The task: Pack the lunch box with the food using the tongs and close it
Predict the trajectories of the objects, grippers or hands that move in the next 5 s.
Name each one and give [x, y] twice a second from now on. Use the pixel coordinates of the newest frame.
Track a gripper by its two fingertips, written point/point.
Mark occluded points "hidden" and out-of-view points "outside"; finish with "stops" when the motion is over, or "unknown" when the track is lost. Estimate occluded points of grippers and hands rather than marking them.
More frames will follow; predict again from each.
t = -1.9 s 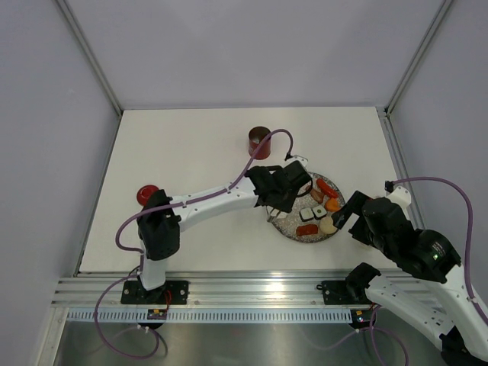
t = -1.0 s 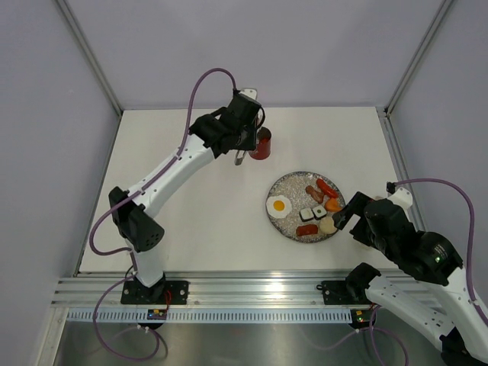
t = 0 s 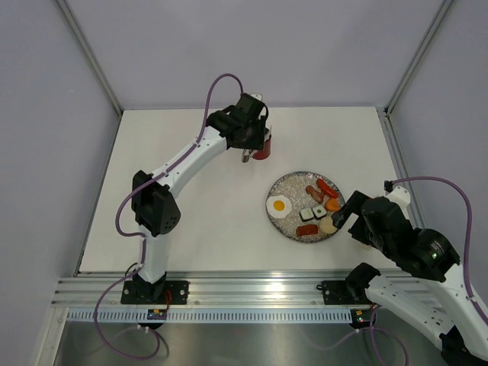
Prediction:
metal tongs: [255, 143] [233, 149] [209, 167] [215, 185] [233, 191] stops
red round lid: hidden hidden hidden [148, 196] hidden [148, 196] [148, 196] [149, 195] [150, 194] [150, 194] [156, 187]
robot's left gripper: [248, 146]/[260, 146] [246, 145]/[248, 146] [212, 169]/[214, 169] [202, 188]/[220, 185] [193, 169]/[218, 163] [141, 189]/[163, 176] [139, 198]/[157, 185] [142, 198]/[155, 187] stops
robot's right gripper: [334, 215]/[360, 228] [334, 215]/[360, 228] [331, 213]/[357, 226] [333, 214]/[359, 227] [336, 217]/[362, 230] [327, 217]/[354, 229] [315, 219]/[340, 230] [311, 219]/[337, 230] [312, 220]/[337, 230] stops

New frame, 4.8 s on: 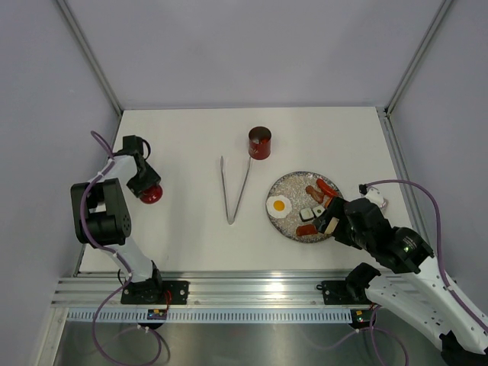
metal tongs: [233, 191] [233, 191] [233, 191] [233, 191] [233, 191] [233, 191] [233, 191] [233, 191] [230, 195] [223, 203] [220, 206]
red round lid: [151, 194] [167, 173] [197, 150] [227, 139] [233, 140] [231, 138] [230, 133] [230, 132] [229, 133] [229, 136] [231, 138]
red cylindrical lunch box: [259, 143] [259, 143] [259, 143] [259, 143] [259, 143] [259, 143] [259, 143] [259, 143] [255, 150] [248, 161] [246, 165]
small pinkish food piece: [256, 141] [256, 141] [256, 141] [256, 141] [256, 141] [256, 141] [256, 141] [256, 141] [252, 148] [245, 159] [243, 162]
robot's left gripper: [144, 195]/[155, 187] [146, 187]/[158, 179] [195, 143]/[209, 142] [225, 134]/[239, 134] [228, 137]/[242, 137] [223, 133]/[238, 134] [222, 130]/[237, 130] [222, 129]/[236, 130] [220, 130]/[234, 131] [220, 134]/[234, 135] [222, 139]/[236, 140]
robot's right gripper: [315, 222]/[340, 232] [314, 222]/[339, 232] [314, 222]/[339, 232] [317, 224]/[342, 235] [305, 203]/[332, 213] [282, 121]/[303, 132] [268, 111]/[280, 127] [257, 108]/[264, 125] [247, 125]/[254, 142] [242, 137]/[249, 154] [256, 128]/[267, 145]

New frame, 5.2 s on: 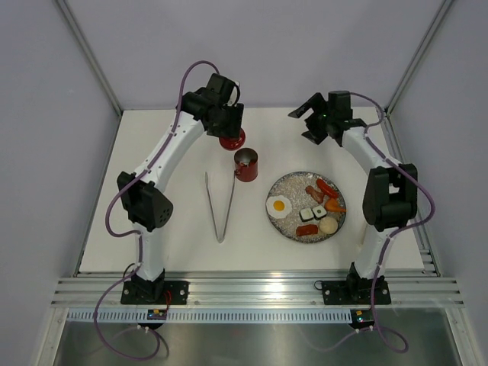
red round lid: [232, 139] [238, 149] [244, 155] [246, 158] stops
robot's left gripper: [224, 136]/[239, 138] [231, 145]/[245, 148] [237, 151]/[250, 154] [239, 154]/[252, 157] stops
robot's right gripper: [290, 116]/[303, 134] [315, 139]/[333, 156] [315, 149]/[334, 165] [315, 155]/[334, 171] [314, 156]/[333, 172] [295, 148]/[312, 163] [269, 128]/[276, 147] [246, 136]/[249, 146] [247, 140]/[249, 150] [245, 145]/[249, 157] [245, 148]/[249, 160]

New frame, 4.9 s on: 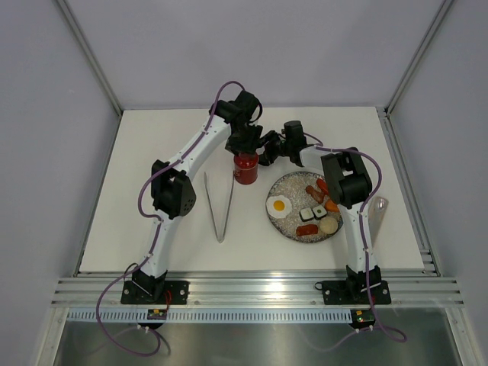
robot's left gripper: [239, 155]/[252, 158] [238, 157]/[251, 160] [239, 156]/[251, 159] [238, 156]/[253, 160] [234, 154]/[255, 159] [244, 143]/[250, 144] [248, 152]/[252, 153] [248, 153]/[252, 154] [250, 139]/[254, 139] [251, 150]/[254, 151] [248, 138]/[252, 139]
robot's right gripper: [245, 148]/[249, 159] [246, 151]/[252, 163] [256, 142]/[268, 156] [261, 141]/[274, 155] [263, 143]/[276, 156] [287, 133]/[300, 149] stops

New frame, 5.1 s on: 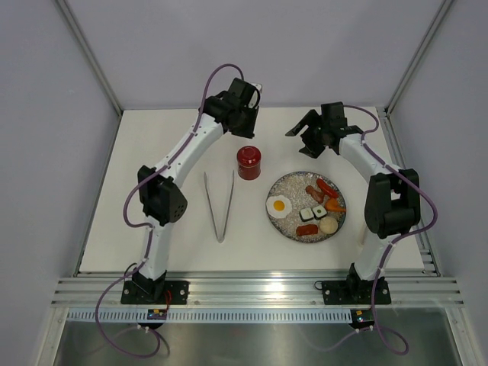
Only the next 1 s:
robot's left gripper: [248, 136]/[252, 136] [248, 149]/[252, 150] [207, 126]/[230, 130]
robot's right gripper: [288, 135]/[301, 151] [289, 139]/[303, 154] [306, 135]/[327, 149]

